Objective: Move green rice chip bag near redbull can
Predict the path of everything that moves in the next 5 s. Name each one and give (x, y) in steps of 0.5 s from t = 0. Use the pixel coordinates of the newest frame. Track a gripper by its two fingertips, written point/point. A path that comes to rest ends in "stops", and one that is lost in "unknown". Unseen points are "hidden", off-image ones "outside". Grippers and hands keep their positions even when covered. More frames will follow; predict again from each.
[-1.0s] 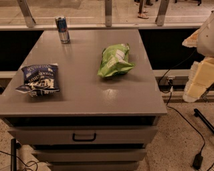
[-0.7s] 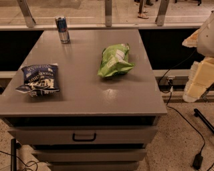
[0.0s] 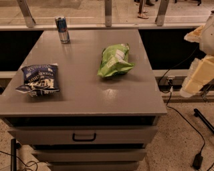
green rice chip bag: (115, 61) (115, 61) (115, 61) (115, 61) (115, 61) (115, 61) (115, 61) (115, 60) (114, 56) (111, 51) (104, 43)
robot gripper: (184, 95)/(185, 38) (165, 82)/(175, 29) (146, 72)/(159, 24) (137, 71)/(149, 28) (135, 73)/(147, 29) (126, 78)/(138, 36) (120, 81)/(132, 41) (117, 75)/(126, 49) (117, 67)/(122, 55) (113, 56)/(119, 47) (107, 46)/(113, 37)

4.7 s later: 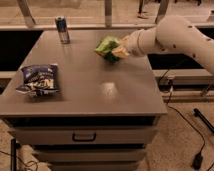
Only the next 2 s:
green rice chip bag: (109, 48) (102, 40) (95, 36) (88, 35) (83, 35)
robot gripper: (112, 52)/(118, 43) (105, 43)/(111, 35) (98, 39)/(104, 31) (92, 38)/(98, 30) (86, 37)/(92, 30)

